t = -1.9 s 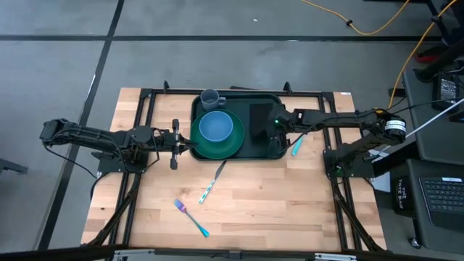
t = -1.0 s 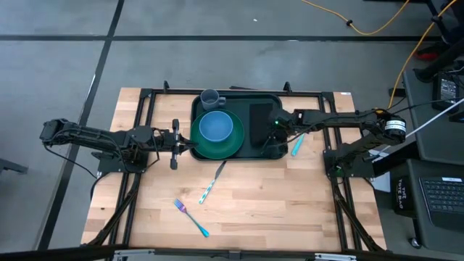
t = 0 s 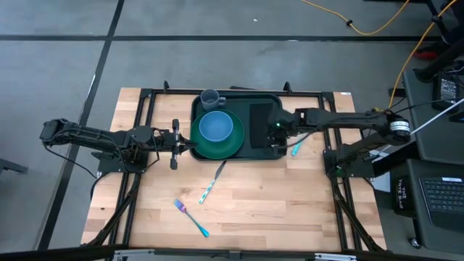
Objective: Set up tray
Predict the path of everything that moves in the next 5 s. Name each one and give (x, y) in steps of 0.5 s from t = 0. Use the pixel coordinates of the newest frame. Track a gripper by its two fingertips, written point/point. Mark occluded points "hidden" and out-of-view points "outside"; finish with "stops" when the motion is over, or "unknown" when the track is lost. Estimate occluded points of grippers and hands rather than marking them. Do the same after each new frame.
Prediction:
robot's left gripper: (199, 144)/(199, 145) (199, 144)/(199, 145) (196, 157)/(196, 157) (184, 171)/(184, 171) (182, 174)/(183, 175) (176, 177)/(178, 182) (174, 191)/(177, 195) (174, 199)/(178, 203) (176, 201)/(180, 206) stops
robot's right gripper: (268, 137)/(269, 136) (265, 143)/(265, 143) (256, 153)/(256, 152) (255, 148)/(255, 147) (254, 149)/(254, 149) stops

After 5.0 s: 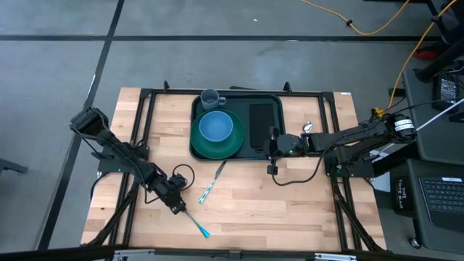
iridescent fork: (192, 219) (192, 219) (196, 225) (208, 210) (220, 183) (227, 154) (230, 125) (232, 113) (234, 106) stops
robot's left gripper: (177, 202)/(180, 206) (177, 203)/(179, 206) (181, 207)/(181, 207) (192, 198)/(192, 198) (201, 177)/(201, 177) (208, 150)/(208, 150) (211, 128)/(211, 128) (211, 108)/(211, 108) stops
robot's right gripper: (254, 152)/(254, 151) (254, 152)/(254, 151) (254, 152)/(254, 151) (254, 152)/(254, 151) (254, 150)/(254, 149) (251, 135)/(252, 134) (250, 123)/(251, 121) (245, 124)/(245, 123) (236, 121)/(238, 115) (226, 110)/(227, 105) (224, 107)/(225, 101)

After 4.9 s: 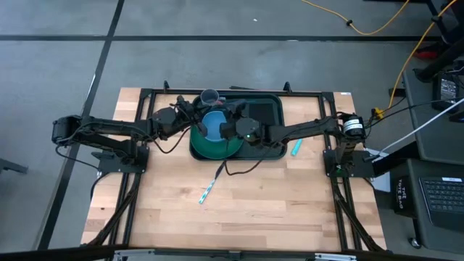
iridescent fork: (235, 105) (235, 105) (236, 105) (236, 105) (236, 105) (237, 107) (243, 111) (250, 116) (257, 121) (259, 124) (260, 127)
robot's left gripper: (211, 106)/(211, 106) (211, 105)/(211, 106) (211, 105)/(211, 106) (211, 106)/(211, 106) (212, 107)/(213, 108) (212, 109)/(215, 115) (202, 113)/(205, 121) (197, 113)/(200, 121) stops
robot's right gripper: (223, 108)/(224, 103) (227, 104)/(228, 99) (227, 102)/(227, 100) (227, 102)/(227, 102) (227, 102)/(227, 102) (228, 104)/(228, 104) (228, 105)/(228, 105) (241, 114)/(241, 113) (247, 119)/(247, 119) (253, 125)/(253, 125) (253, 122)/(253, 121)

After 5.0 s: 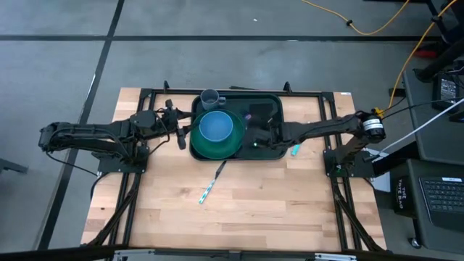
robot's right gripper: (253, 122)/(253, 121) (256, 117)/(256, 117) (262, 117)/(263, 116) (261, 121)/(261, 121) stops

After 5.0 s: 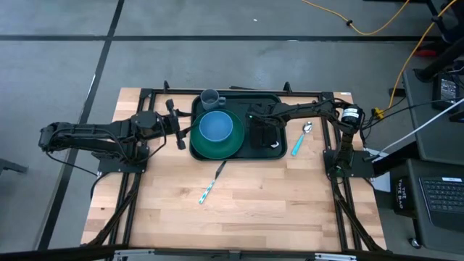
robot's left gripper: (197, 115)/(199, 123) (197, 115)/(199, 123) (197, 115)/(199, 123) (197, 115)/(199, 124) (197, 115)/(199, 124) (200, 121)/(201, 130) (194, 128)/(195, 133) (186, 134)/(186, 135) (184, 138)/(184, 138) stops
robot's right gripper: (262, 122)/(264, 122) (262, 122)/(263, 122) (262, 122)/(263, 122) (261, 120)/(263, 120) (265, 113)/(266, 113) (279, 110)/(279, 110) (284, 128)/(284, 127) (283, 131)/(285, 131) (282, 128)/(283, 128) (295, 133)/(296, 133) (300, 136)/(302, 136)

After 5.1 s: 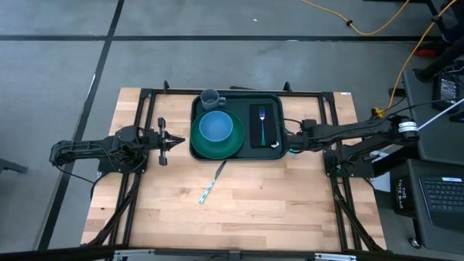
spoon with turquoise handle: (302, 138) (302, 138) (302, 138) (302, 138) (302, 138) (301, 138) (301, 138) (300, 138) (297, 136) (292, 132) (286, 132)
robot's right gripper: (301, 137)/(304, 137) (301, 142)/(307, 143) (299, 138)/(305, 140) (299, 136)/(304, 138) (300, 138)/(305, 140) (300, 134)/(306, 137) (300, 134)/(304, 136) (301, 135)/(302, 136) (297, 130)/(298, 131) (291, 124)/(293, 124) (282, 124)/(283, 123)

